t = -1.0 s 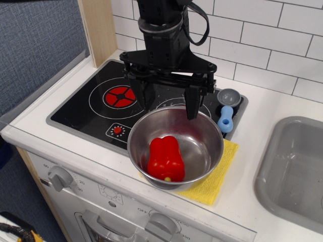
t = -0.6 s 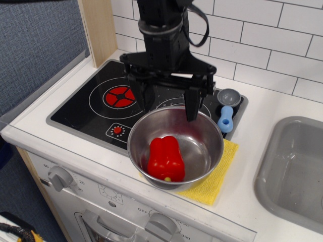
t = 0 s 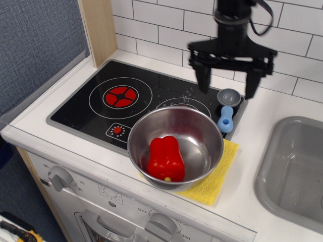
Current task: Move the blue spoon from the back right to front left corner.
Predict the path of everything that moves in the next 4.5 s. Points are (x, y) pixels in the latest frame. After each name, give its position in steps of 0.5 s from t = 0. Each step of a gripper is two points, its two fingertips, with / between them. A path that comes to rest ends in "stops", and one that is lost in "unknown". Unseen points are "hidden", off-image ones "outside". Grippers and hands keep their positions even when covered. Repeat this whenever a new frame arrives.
blue-handled gray spoon: (227, 110) (227, 110) (227, 110) (243, 84) (191, 55) (105, 64) (70, 87) (70, 99) (69, 102) (69, 102)
black robot gripper: (204, 94)/(248, 100) (209, 112)/(247, 119) (212, 122)/(240, 128) (232, 95)/(252, 98) (181, 65)/(198, 68) (96, 69)/(112, 74) (61, 94)/(76, 99) (59, 102)/(79, 108) (56, 100)/(83, 107) (48, 80)/(81, 89)

